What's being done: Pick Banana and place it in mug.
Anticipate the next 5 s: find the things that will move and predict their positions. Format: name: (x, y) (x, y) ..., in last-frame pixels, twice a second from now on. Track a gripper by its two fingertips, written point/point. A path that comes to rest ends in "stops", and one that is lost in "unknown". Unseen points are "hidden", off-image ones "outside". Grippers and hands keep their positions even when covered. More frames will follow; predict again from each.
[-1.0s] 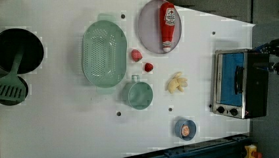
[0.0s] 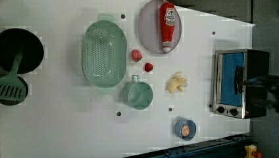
peeled toy banana: (177, 83) (177, 83) (177, 83) (177, 85) (176, 88) (182, 86) (194, 86) (227, 91) (221, 95) (176, 108) (145, 106)
black robot gripper: (241, 83)/(248, 103) (193, 96)/(207, 109) (196, 82)/(208, 90) (186, 83)/(196, 89) (175, 85)/(183, 89) (180, 82)/(186, 85) (193, 82)/(198, 84) (225, 88)/(230, 90) (221, 89)/(226, 92) (176, 103)/(180, 105) (145, 102)/(150, 104)

